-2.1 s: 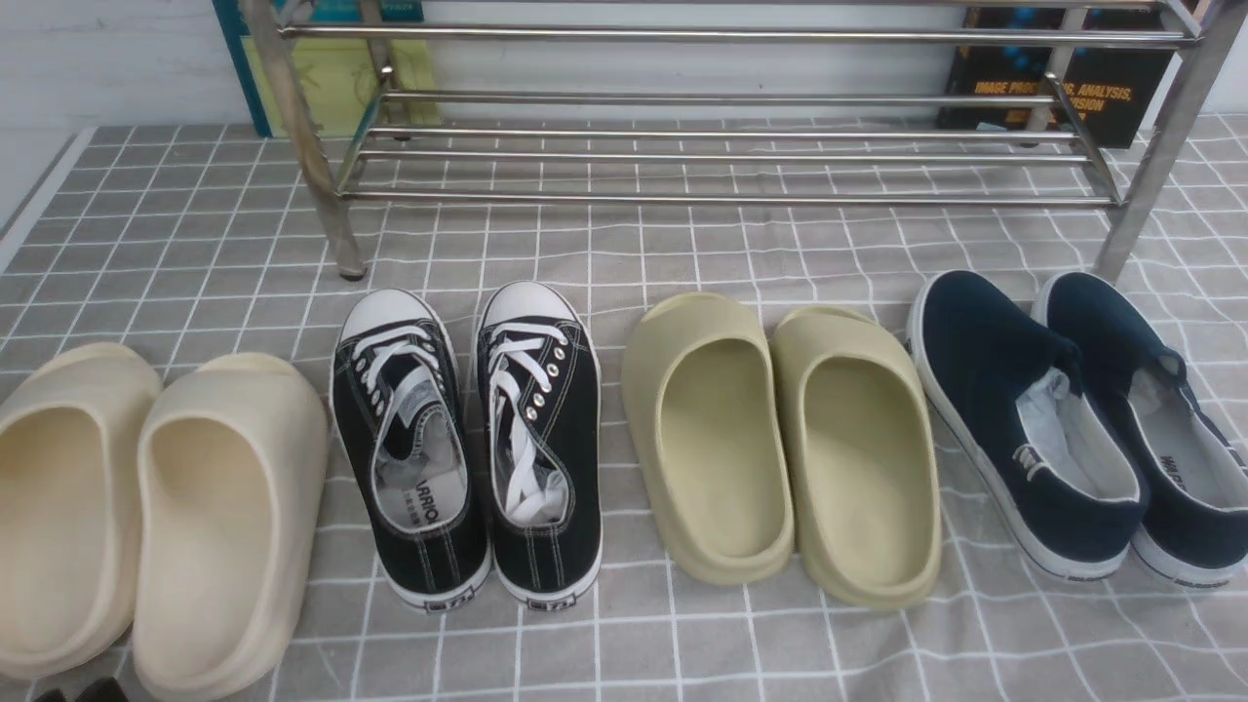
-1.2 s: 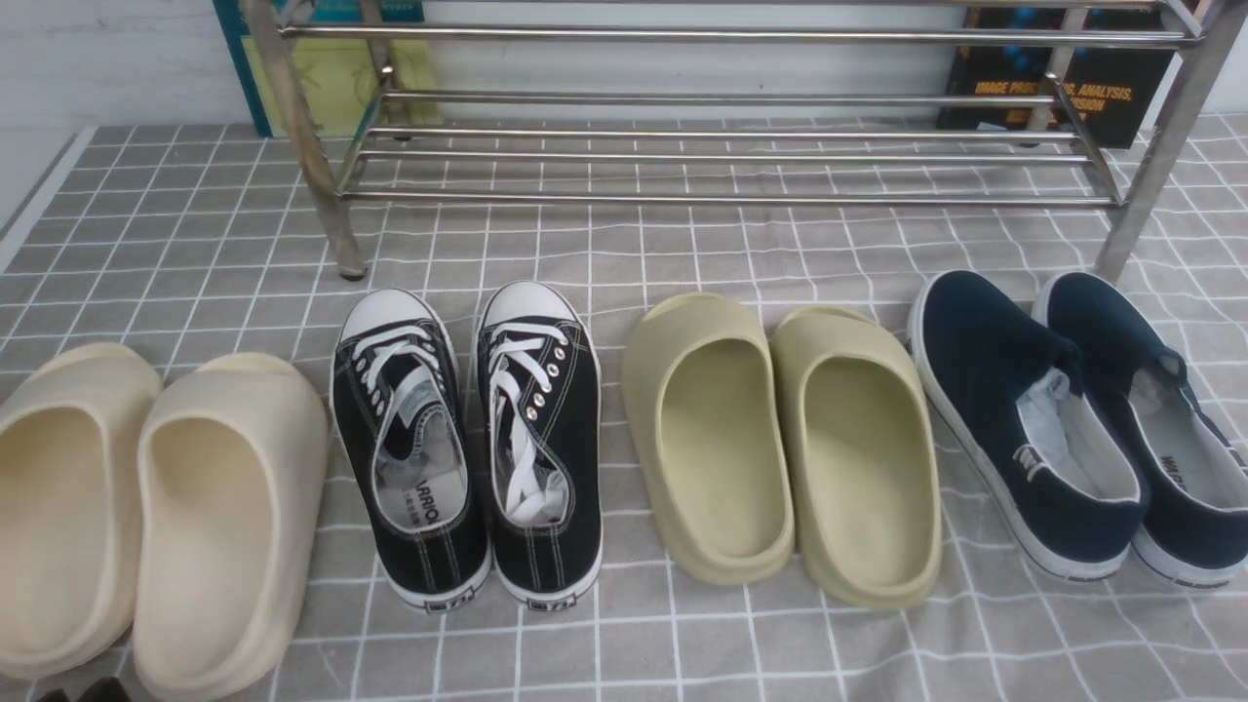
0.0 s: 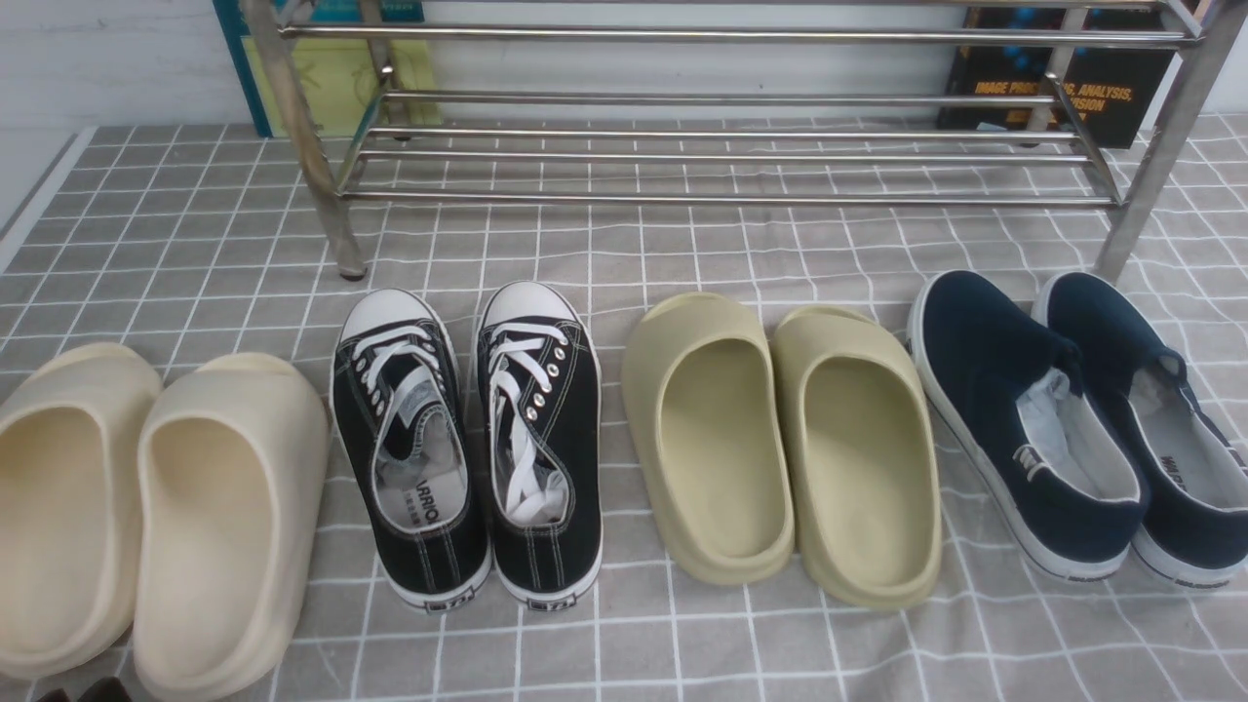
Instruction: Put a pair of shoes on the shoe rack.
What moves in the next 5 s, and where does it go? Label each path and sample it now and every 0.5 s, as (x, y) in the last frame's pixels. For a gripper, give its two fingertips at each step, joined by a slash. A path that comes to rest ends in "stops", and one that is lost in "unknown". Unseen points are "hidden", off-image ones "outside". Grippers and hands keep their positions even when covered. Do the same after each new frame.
black lace-up sneaker: (411, 449) (411, 449) (411, 449) (411, 449) (411, 449) (411, 449) (411, 449) (468, 289) (519, 216) (452, 135) (480, 135)
robot's left gripper: outside outside/(142, 700) (226, 685)/(227, 653) (200, 619)/(199, 595) (37, 577)/(37, 577) (298, 491)/(365, 489) (380, 534)/(415, 530) (391, 339)/(391, 339) (459, 247)/(459, 247) (409, 170)/(409, 170) (432, 169)/(432, 169)

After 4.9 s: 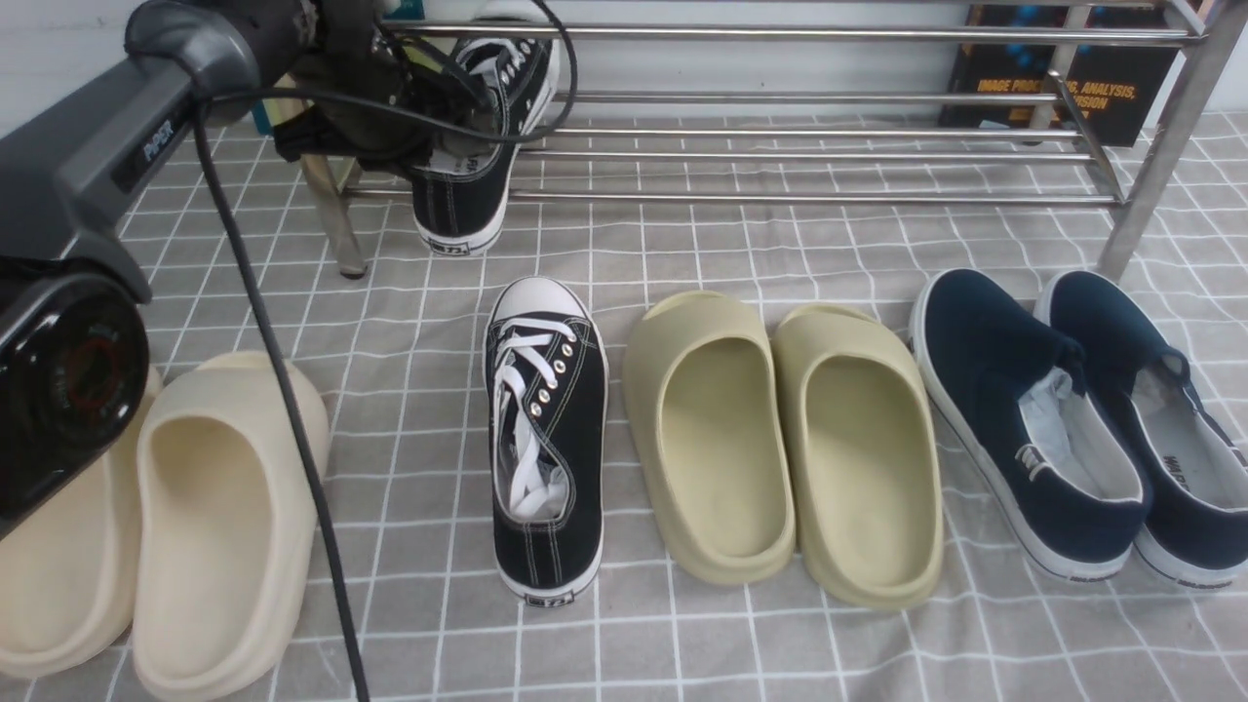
black lace-up sneaker: (548, 441) (548, 441) (548, 441) (548, 441) (548, 441) (548, 441) (548, 441) (548, 441) (581, 271) (569, 213) (586, 161)
robot's left gripper: (432, 164)/(432, 164) (421, 146)/(442, 140) (304, 31)/(351, 24) (427, 362)/(474, 363) (488, 487)/(528, 483) (494, 471)/(521, 468) (484, 448)/(538, 449) (509, 488)/(522, 488) (530, 295)/(530, 295) (542, 230)/(542, 230) (565, 173)/(565, 173)

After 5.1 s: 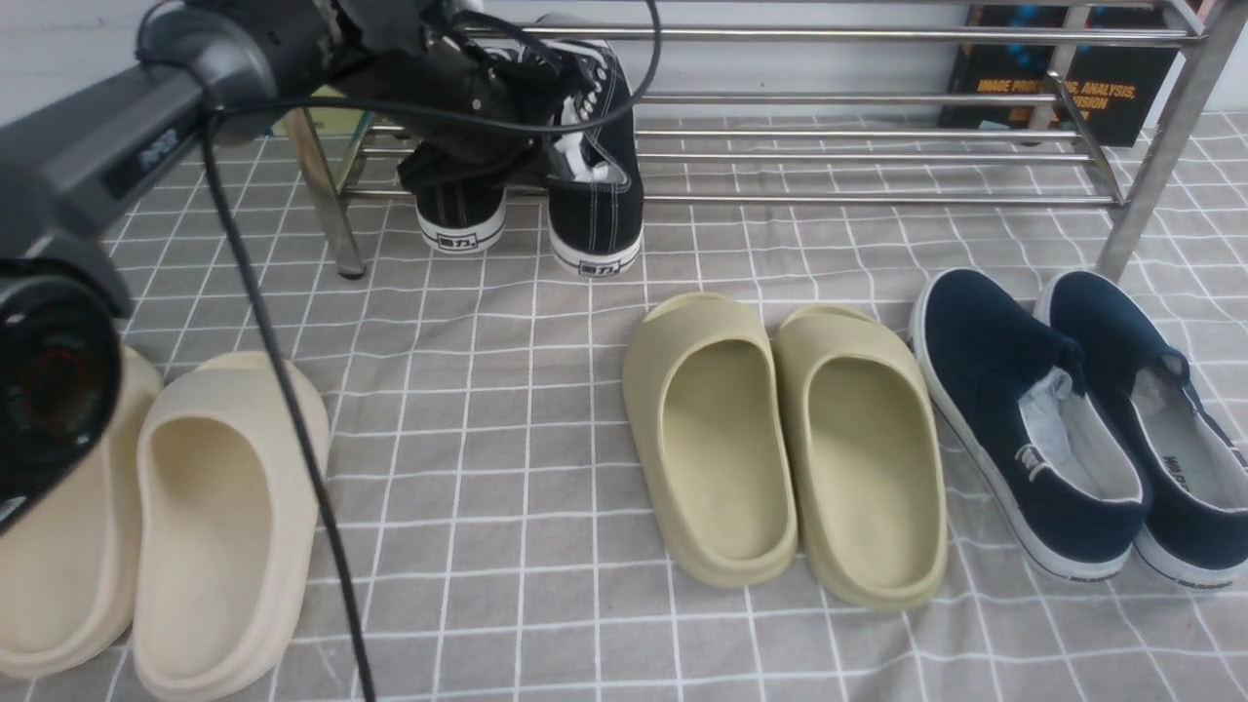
robot's left gripper: (573, 166)/(573, 166) (550, 149)/(550, 149) (505, 121)/(546, 98) (498, 139)/(498, 139) (588, 245)/(588, 245) (561, 226)/(561, 226) outside outside outside (37, 597)/(37, 597) (62, 671)/(62, 671)

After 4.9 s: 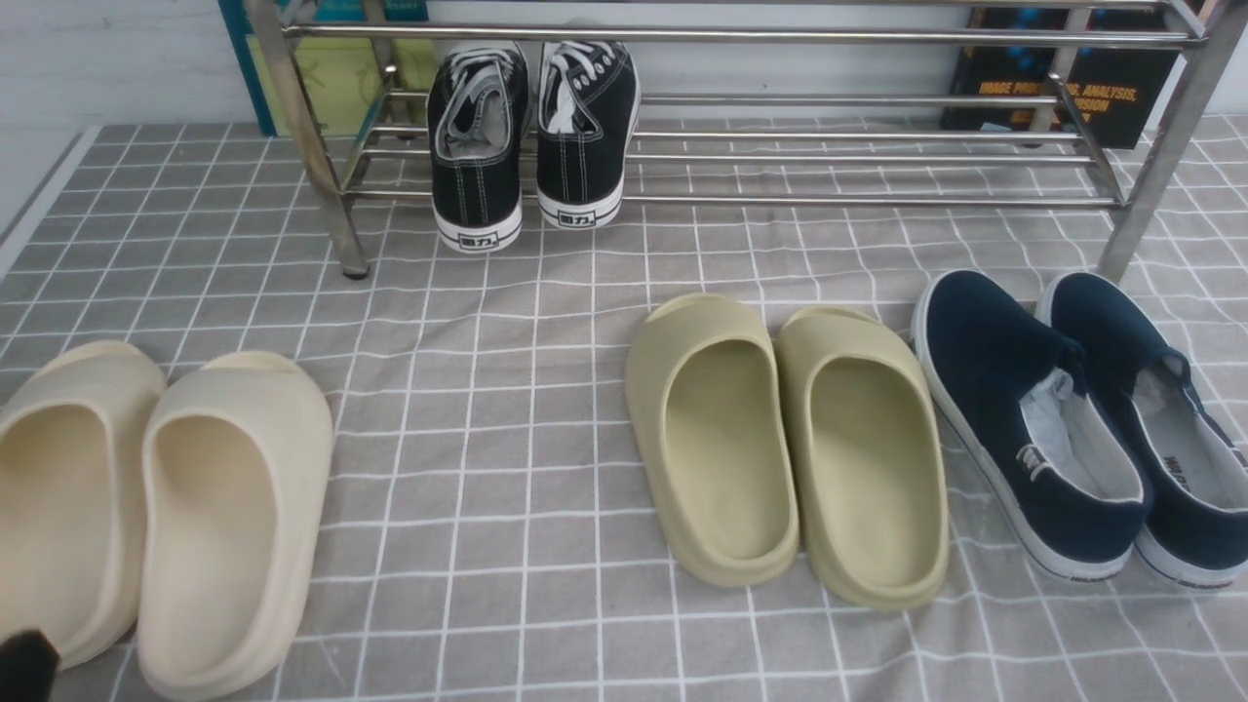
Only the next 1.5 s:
robot's left gripper: (46, 649)/(46, 649) outside stops

